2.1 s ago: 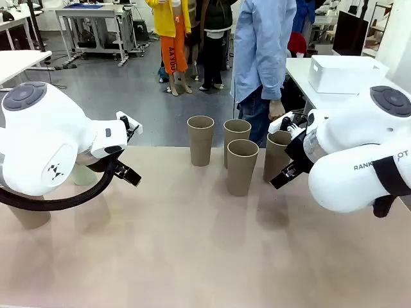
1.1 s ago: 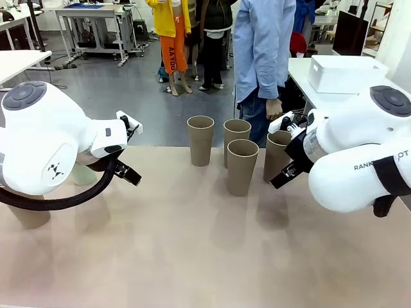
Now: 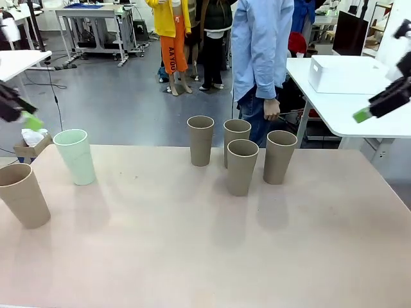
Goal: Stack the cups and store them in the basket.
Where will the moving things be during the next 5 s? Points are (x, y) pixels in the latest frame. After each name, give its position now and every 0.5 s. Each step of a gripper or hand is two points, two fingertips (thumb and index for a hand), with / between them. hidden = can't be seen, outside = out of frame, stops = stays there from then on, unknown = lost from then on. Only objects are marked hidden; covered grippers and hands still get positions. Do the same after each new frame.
hand on the left: (279, 116)/(274, 119) (278, 116)/(274, 119) (278, 116)/(273, 119) (273, 115)/(269, 118) (260, 111)/(255, 115) (246, 108)/(241, 112) (215, 120)/(210, 123) (183, 131)/(179, 134) (168, 139)/(163, 141) (169, 140)/(164, 142) (165, 142)/(160, 145)
hand on the right: outside outside outside outside outside (266, 99)/(268, 101) (262, 112)/(265, 114) (258, 125)/(261, 127) (252, 135)/(256, 136) (245, 136)/(248, 138) (244, 135)/(248, 137)
robot's left gripper: (38, 129)/(34, 113) outside (5, 155)/(12, 132) (7, 141)/(10, 119) (7, 145)/(11, 123) stops
robot's right gripper: (370, 105)/(355, 119) (396, 116)/(389, 131) outside/(409, 137) (410, 122)/(407, 133) outside/(409, 137) stops

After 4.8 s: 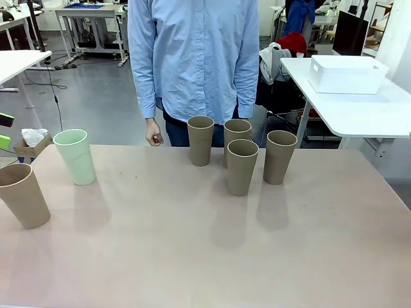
hand on the left: (162, 142)/(158, 144) (169, 143)/(164, 145) (160, 139)/(155, 142) (164, 139)/(159, 142) (168, 139)/(163, 141) (171, 139)/(167, 141) (172, 138)/(168, 141) stops
hand on the right: (240, 133)/(243, 135) (252, 137)/(254, 140) stops
robot's left gripper: (7, 145)/(11, 123) (7, 145)/(11, 123) (7, 145)/(11, 123) (8, 145)/(16, 125) outside/(5, 127) outside outside outside outside outside outside/(1, 182)
robot's right gripper: outside/(410, 137) outside/(410, 137) outside/(410, 137) (396, 122)/(394, 133) (344, 119)/(349, 126) (326, 131)/(332, 140) (323, 136)/(328, 145) (306, 145)/(312, 154) (296, 151)/(304, 163) (294, 157)/(303, 168) (294, 156)/(302, 168)

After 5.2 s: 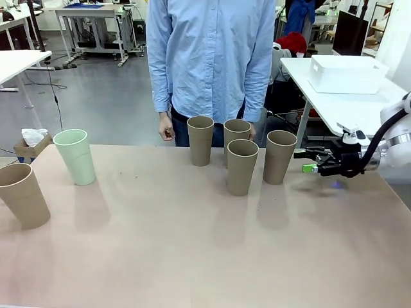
robot's left gripper: outside/(3, 183) outside/(11, 184) outside/(22, 186) (2, 207)/(24, 187) (3, 207)/(25, 187) (4, 210)/(28, 189) (20, 212)/(42, 191) (27, 216)/(49, 195) (29, 212)/(49, 191) (31, 215)/(50, 194) (38, 211)/(52, 197)
robot's right gripper: (294, 157)/(302, 168) (293, 153)/(300, 164) (286, 154)/(293, 166) (282, 153)/(288, 166) (282, 153)/(287, 165) (281, 155)/(287, 166) (275, 154)/(280, 166) (269, 155)/(273, 167) (265, 156)/(269, 168) (265, 156)/(269, 168) (262, 158)/(265, 166)

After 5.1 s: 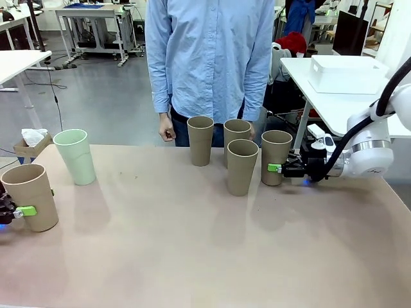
brown cup: (31, 197) (30, 195) (43, 178) (84, 170) (99, 173) (105, 178) stops
light green cup: (76, 157) (76, 157) (76, 157) (76, 157) (76, 157) (76, 157) (76, 157) (76, 157) (76, 157) (76, 157) (72, 127)
brown cup: (236, 144) (236, 144) (236, 144) (236, 144) (236, 144) (236, 144) (236, 144) (236, 144) (236, 144) (236, 144) (254, 110)
brown cup: (275, 158) (276, 158) (291, 155) (314, 172) (324, 179) (330, 181) stops
hand on the left: (175, 137)/(170, 140) (174, 137)/(170, 140) (174, 137)/(170, 140) (174, 137)/(170, 140) (174, 137)/(169, 140) (173, 137)/(169, 140) (174, 138)/(169, 140) (174, 138)/(170, 141) (146, 135)/(138, 139) (100, 120)/(58, 121) (95, 106)/(54, 95)
hand on the right: (249, 137)/(251, 139) (249, 137)/(251, 139) (249, 137)/(251, 139) (249, 137)/(251, 139) (248, 137)/(251, 139) (248, 137)/(251, 139) (248, 137)/(251, 140) (249, 137)/(251, 140) (252, 130)/(259, 133) (227, 116)/(240, 121) (251, 79)/(267, 93)
robot's left gripper: (42, 209)/(51, 198) (34, 213)/(52, 195) (44, 192)/(60, 173) (97, 190)/(107, 170) (115, 194)/(125, 172) (115, 198)/(126, 176) stops
robot's right gripper: (262, 159)/(264, 164) (263, 157)/(267, 167) (274, 153)/(279, 163) (295, 168)/(303, 183) (304, 183)/(314, 203) (308, 176)/(319, 197) stops

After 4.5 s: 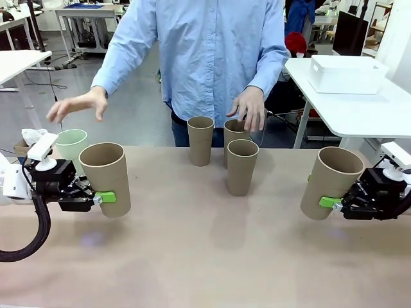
light green cup: (76, 157) (72, 127) (75, 112) (91, 119) (98, 142) (99, 154) (101, 164) stops
brown cup: (200, 141) (200, 141) (200, 141) (200, 141) (200, 141) (200, 141) (196, 132) (161, 92) (86, 76) (90, 101) (93, 126)
brown cup: (236, 144) (254, 110) (285, 96) (335, 114) (344, 141) (341, 155) (339, 167) stops
brown cup: (241, 167) (241, 167) (241, 167) (241, 167) (241, 167) (241, 167) (247, 156) (288, 102) (369, 80) (362, 105) (354, 130)
hand on the left: (100, 120)/(58, 121) (95, 106)/(54, 95) (99, 97)/(54, 82) (115, 96)/(60, 88) (138, 117)/(89, 116) (181, 125)/(153, 130) (208, 119)/(197, 130) (163, 68)/(145, 75) (115, 57)/(65, 28) (124, 79)/(89, 61) (133, 102)/(113, 95)
hand on the right: (227, 116)/(240, 121) (251, 79)/(267, 93) (279, 64)/(306, 79) (313, 83)/(365, 85) (305, 115)/(353, 120) (262, 138)/(289, 144) (236, 141)/(247, 147) (281, 72)/(307, 72) (337, 54)/(396, 40) (311, 83)/(351, 74) (284, 111)/(306, 109)

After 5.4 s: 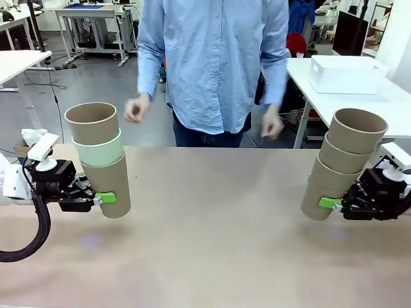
hand on the left: (140, 119)/(133, 121) (166, 132)/(161, 133) (169, 138)/(164, 140) (165, 143)/(160, 145) (161, 143)/(156, 145) (173, 141)/(168, 143) (183, 142)/(178, 146) (213, 135)/(208, 140) (256, 123)/(252, 126) (266, 119)/(262, 123) (288, 114)/(284, 117)
hand on the right: (263, 134)/(270, 137) (247, 138)/(251, 141) (246, 139)/(250, 142) (249, 139)/(252, 141) (244, 139)/(247, 141) (242, 136)/(246, 138) (243, 125)/(247, 127) outside outside outside outside

